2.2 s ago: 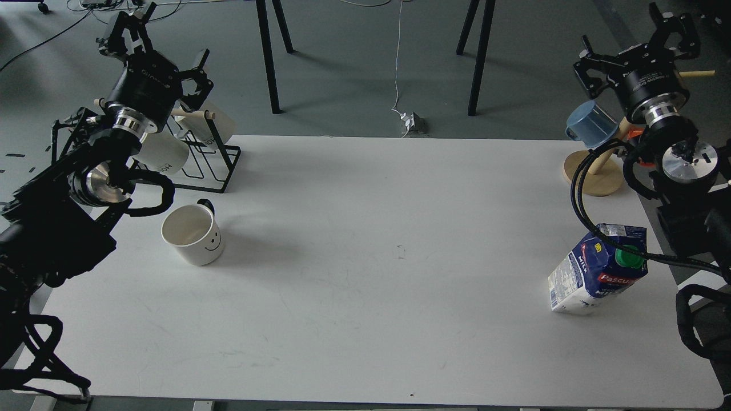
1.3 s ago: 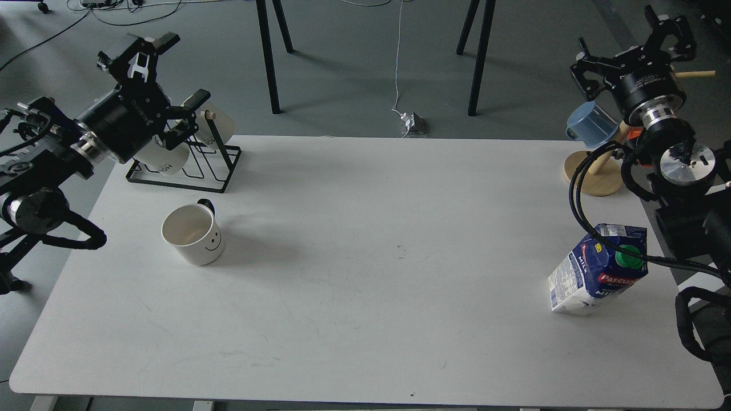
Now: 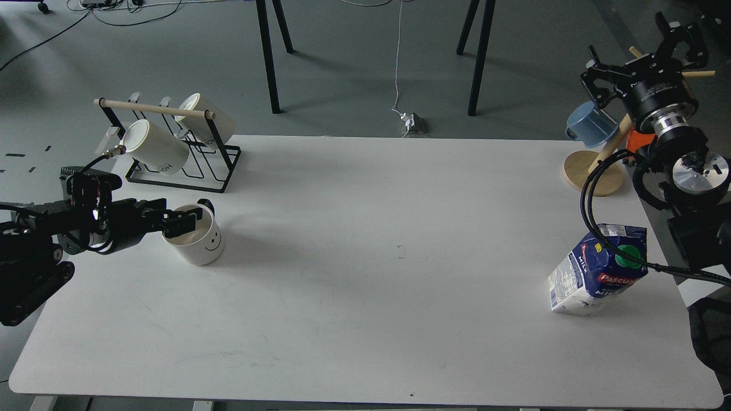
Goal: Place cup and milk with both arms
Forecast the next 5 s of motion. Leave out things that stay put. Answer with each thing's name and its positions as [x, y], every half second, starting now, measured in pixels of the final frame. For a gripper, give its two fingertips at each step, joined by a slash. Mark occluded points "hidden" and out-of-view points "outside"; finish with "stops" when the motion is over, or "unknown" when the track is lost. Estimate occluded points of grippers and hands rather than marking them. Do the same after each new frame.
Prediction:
white smiley mug with black handle: [193, 233] [208, 225] [228, 215] [263, 203] [352, 214] [396, 264] [402, 283] stops
robot's left gripper: [197, 217]/[164, 211] [181, 227]/[161, 223] [177, 226]/[173, 225] [238, 185]/[236, 184] [353, 191]/[351, 190] [388, 255]/[386, 252] [398, 268]/[383, 249] [406, 179]/[377, 171] outside/[248, 31] outside/[200, 31] outside/[185, 42]
robot's right gripper: [650, 20]/[589, 48] [651, 25]/[590, 52] [650, 30]/[589, 57] [683, 22]/[619, 50] outside outside outside outside [715, 19]/[642, 56] outside/[698, 183] [684, 299]/[624, 305]

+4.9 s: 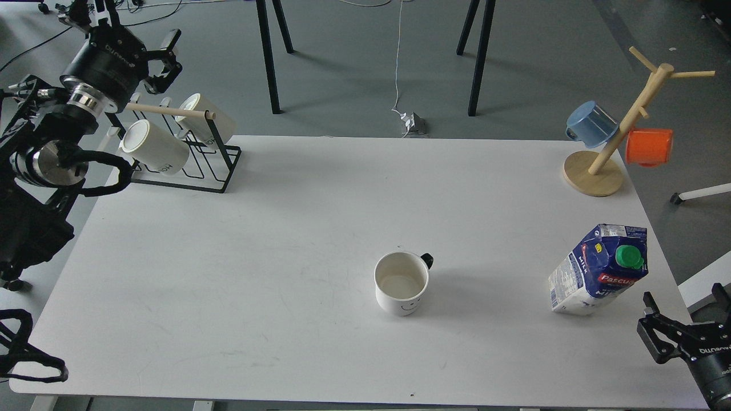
blue and white milk carton with green cap: [597, 269] [597, 269] [597, 269] [595, 268] [596, 266] [597, 265] [581, 256] [525, 250] [464, 259] [465, 266] [465, 268]
robot's left gripper: outside/[185, 42] outside/[175, 41] outside/[170, 39] outside/[169, 41] outside/[164, 39] outside/[164, 38] outside/[161, 41] stops
robot's right gripper: [705, 287]/[642, 294] [620, 306]/[568, 314] [621, 299]/[568, 307] [618, 283]/[565, 292] [638, 272]/[583, 279] [633, 257]/[591, 262] [622, 251]/[590, 255] [543, 238]/[514, 250] [480, 249]/[452, 264] [494, 249]/[448, 274] [496, 261]/[449, 288]

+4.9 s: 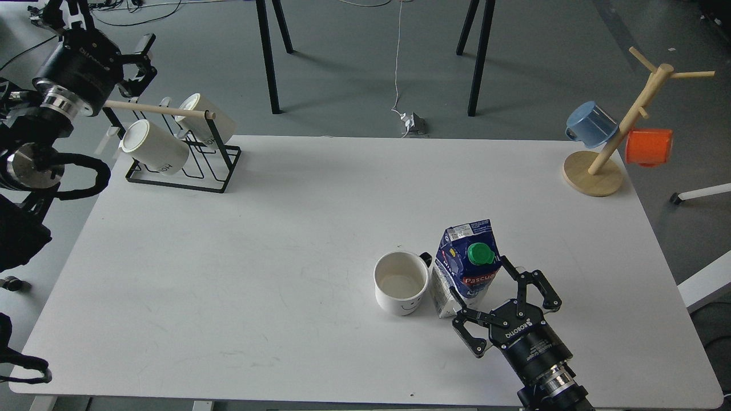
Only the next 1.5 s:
robot's left gripper: outside/[159, 46] outside/[159, 45] outside/[142, 36] outside/[136, 30]
robot's right gripper: [495, 257]/[448, 284] [509, 295]/[463, 322] [630, 248]/[574, 274] outside/[685, 75]

